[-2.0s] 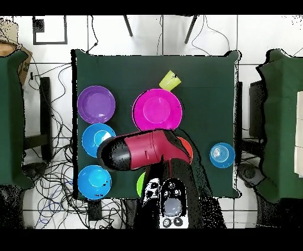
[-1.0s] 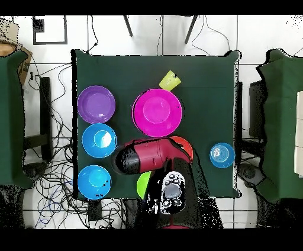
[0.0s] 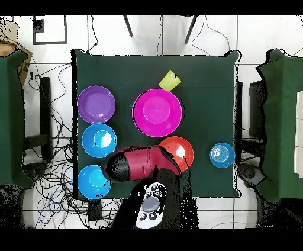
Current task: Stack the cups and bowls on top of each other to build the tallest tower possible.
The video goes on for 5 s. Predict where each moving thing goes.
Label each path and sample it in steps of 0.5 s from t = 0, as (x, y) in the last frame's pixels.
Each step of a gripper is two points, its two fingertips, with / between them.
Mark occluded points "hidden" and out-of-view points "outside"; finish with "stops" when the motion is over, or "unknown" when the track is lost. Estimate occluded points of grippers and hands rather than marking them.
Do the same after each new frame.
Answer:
gripper: (147, 149)/(156, 152) (147, 151)/(156, 154) (144, 157)/(153, 160) (142, 160)/(151, 162) (141, 158)/(150, 161) (141, 154)/(149, 157) (140, 154)/(149, 157) (140, 156)/(149, 160) (141, 159)/(149, 162) (143, 163)/(151, 167) (148, 164)/(156, 167)

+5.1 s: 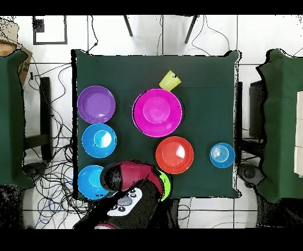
gripper: (149, 163)/(157, 167) (152, 164)/(159, 168) (147, 165)/(154, 170) (144, 166)/(150, 172) (144, 167)/(150, 173) (144, 169)/(149, 176) (144, 173)/(149, 180) (142, 173)/(147, 180) (138, 173)/(144, 180) stops

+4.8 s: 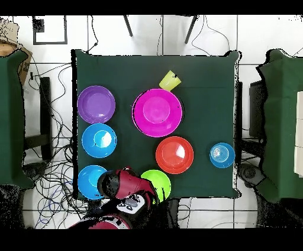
lime green bowl: (154, 187) (154, 187) (154, 187) (154, 187) (155, 187) (155, 188) (156, 190) (156, 191) (156, 193) (152, 195) (153, 189)
gripper: (138, 173)/(144, 180) (140, 173)/(145, 180) (140, 176)/(145, 183) (142, 179)/(147, 186) (144, 179)/(149, 186) (145, 176)/(150, 183) (146, 178)/(148, 181) (147, 180)/(147, 180) (147, 181)/(147, 181) (145, 183)/(145, 183) (146, 177)/(146, 177)

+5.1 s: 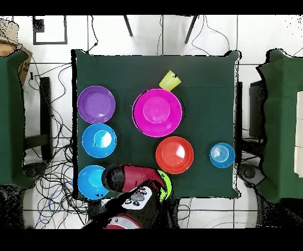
lime green bowl: (153, 187) (155, 176) (155, 169) hidden (159, 148) (162, 136) (163, 127) (162, 124) stops
gripper: (146, 174)/(146, 174) (148, 162)/(148, 162) (148, 155)/(148, 155) (150, 149)/(150, 149) (152, 138)/(152, 138) (152, 122)/(152, 122) (152, 114)/(152, 114) (150, 113)/(150, 113) (150, 114)/(150, 114) (150, 115)/(150, 115) (150, 117)/(150, 117)

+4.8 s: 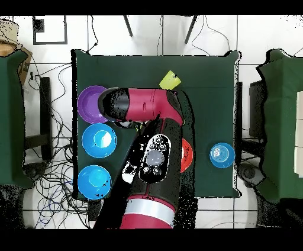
lime green bowl: (160, 123) (160, 122) (161, 121) (161, 120) (162, 119) (162, 118) (160, 118) (160, 119) (160, 120) (159, 117) (159, 115)
gripper: (150, 116)/(150, 116) (150, 117)/(150, 117) (151, 115)/(151, 115) (150, 113)/(150, 113) (153, 109)/(153, 109) (154, 111)/(154, 111) (153, 111)/(153, 111) (151, 113)/(151, 113) (151, 114)/(151, 114) (150, 113)/(152, 115) (148, 112)/(156, 117)

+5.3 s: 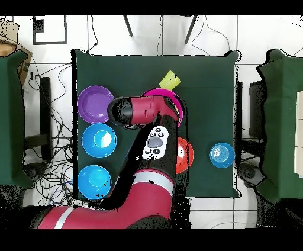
gripper: (148, 112)/(156, 117) (148, 113)/(156, 117) (146, 112)/(154, 116) (141, 105)/(149, 110) (133, 103)/(141, 109) (120, 105)/(129, 110) (113, 106)/(121, 112) (111, 108)/(119, 114) (119, 117)/(126, 122) (124, 124)/(131, 129) (120, 127)/(127, 133)

